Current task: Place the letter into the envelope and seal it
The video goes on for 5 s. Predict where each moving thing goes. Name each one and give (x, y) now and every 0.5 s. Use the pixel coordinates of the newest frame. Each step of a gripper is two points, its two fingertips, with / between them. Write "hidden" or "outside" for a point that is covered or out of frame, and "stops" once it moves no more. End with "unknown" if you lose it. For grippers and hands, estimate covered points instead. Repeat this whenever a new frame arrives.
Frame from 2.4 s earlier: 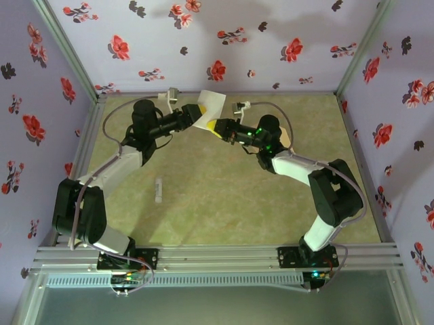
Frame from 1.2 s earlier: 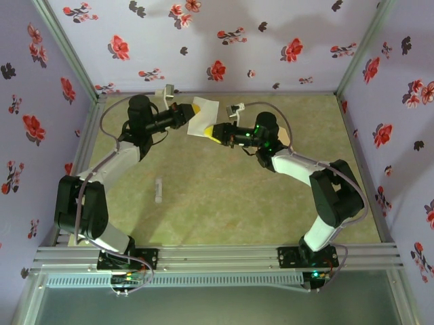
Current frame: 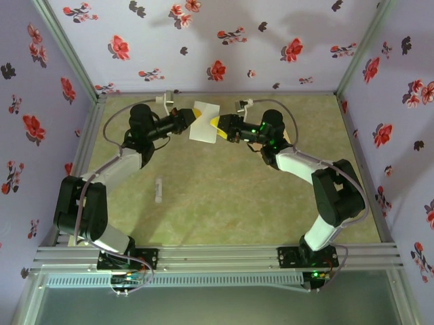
folded white letter: (205, 122) (205, 122) (205, 123) (204, 127) (198, 146) (196, 159) (198, 163) stops
robot's left gripper: (200, 113)/(200, 113) (200, 113)/(200, 113) (200, 113)/(200, 113) (185, 117)/(193, 109) (160, 122)/(179, 118) (156, 140)/(176, 138) (156, 139)/(177, 137) (157, 140)/(177, 138) (157, 140)/(177, 138) (159, 138)/(179, 136) (164, 130)/(183, 126)
robot's right gripper: (212, 122)/(213, 127) (211, 123)/(212, 128) (209, 118)/(209, 119) (209, 124)/(209, 124) (200, 145)/(200, 145) (199, 155)/(199, 155) (199, 162)/(205, 165) (200, 157)/(214, 163) (210, 135)/(230, 141) (260, 127)/(279, 136) (285, 139)/(298, 145)

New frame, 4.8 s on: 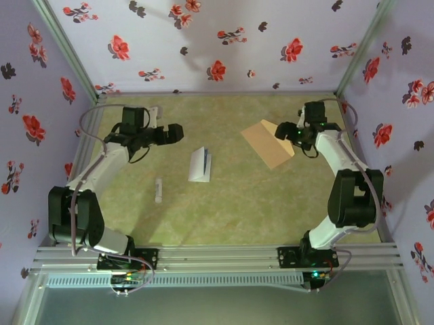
tan paper envelope: (269, 144) (269, 144) (269, 144) (265, 141) (260, 144) (249, 154) (248, 159) (247, 163) stops
robot's left gripper: (162, 134)/(181, 131) (165, 130)/(184, 126) (165, 131)/(184, 127) (166, 130)/(184, 127) (165, 133)/(184, 129) (163, 136)/(182, 132) (163, 140)/(181, 136) (163, 141)/(181, 135) (157, 138)/(176, 132) (146, 134)/(166, 126) (144, 134)/(164, 126)
robot's right gripper: (279, 134)/(296, 141) (286, 141)/(297, 145) (285, 140)/(291, 142) (283, 141)/(285, 141) (277, 143)/(277, 143) (265, 155)/(265, 155) (264, 167)/(264, 167) (259, 159)/(271, 167) (263, 145)/(282, 154) (228, 145)/(246, 148) (196, 162)/(212, 164)

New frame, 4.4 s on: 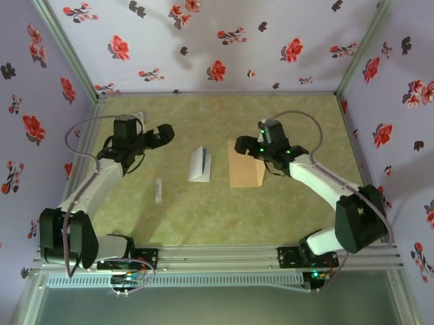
folded white letter: (200, 165) (200, 165) (200, 165) (199, 162) (199, 145) (197, 138) (196, 137) (196, 135) (197, 135) (198, 134) (201, 129)
robot's left gripper: (151, 137)/(170, 130) (143, 131)/(163, 123) (146, 135)/(165, 127) (149, 134)/(168, 127) (166, 132)/(181, 128) (184, 137)/(196, 134) (187, 134)/(196, 131) (191, 131)/(195, 129) (192, 129)/(193, 129) (194, 129)/(194, 129) (198, 123)/(198, 123)
robot's right gripper: (240, 144)/(257, 149) (198, 160)/(215, 162) (195, 163)/(206, 165) (199, 164)/(199, 165) (206, 143)/(206, 143) (199, 137)/(200, 137) (199, 137)/(199, 137) (199, 136)/(199, 136) (198, 137)/(201, 139) (209, 136)/(218, 141) (206, 139)/(213, 142)

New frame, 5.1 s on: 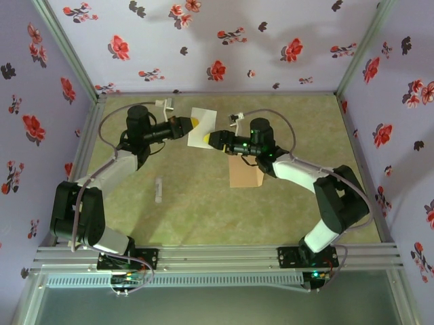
folded white letter: (202, 128) (202, 126) (202, 126) (203, 127) (203, 128) (204, 128) (205, 129) (206, 130) (206, 131) (206, 131) (213, 134)
robot's right gripper: (205, 139)/(212, 142) (205, 138)/(208, 140) (206, 139)/(208, 140) (208, 137)/(210, 138) (209, 136)/(212, 137) (209, 135)/(210, 136) (213, 131)/(215, 133) (211, 132)/(213, 134) (210, 131)/(211, 133) (211, 136)/(212, 137) (214, 137)/(214, 137)

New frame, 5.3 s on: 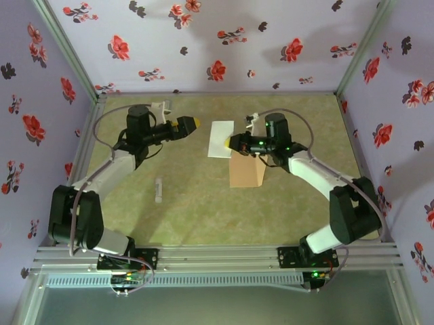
folded white letter: (221, 139) (249, 148) (266, 152) (266, 153) (265, 154) (264, 154) (263, 157) (264, 162) (262, 165) (263, 165) (266, 165)
robot's left gripper: (187, 126)/(199, 122) (207, 143)/(215, 142) (226, 155)/(227, 155) (231, 161)/(231, 161) (232, 163)/(232, 163) stops
robot's right gripper: (226, 144)/(226, 144) (261, 152)/(261, 152) (269, 156)/(269, 156) (269, 156)/(269, 156) (268, 157)/(268, 157) (269, 157)/(269, 157) (265, 161)/(265, 161) (269, 166)/(269, 166) (266, 171)/(266, 171) (267, 170)/(267, 170) (272, 167)/(272, 167)

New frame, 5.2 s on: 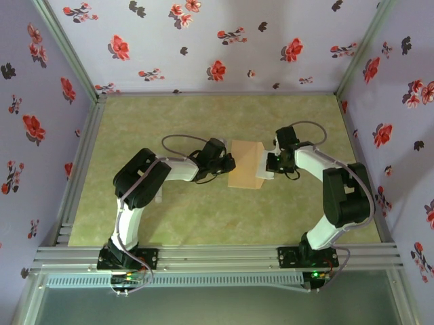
folded white letter: (267, 165) (263, 165) (262, 165) (262, 168) (261, 168) (259, 168) (257, 169) (256, 169) (255, 168) (257, 167) (262, 167)
robot's right gripper: (271, 168)/(271, 168) (267, 168)/(268, 168) (266, 169)/(266, 169) (269, 171)/(269, 171) (265, 173)/(265, 173) (261, 173)/(261, 173) (257, 173)/(257, 173) (255, 173)/(255, 174) (253, 172)/(254, 172) (256, 171)/(256, 171) (260, 168)/(264, 171)

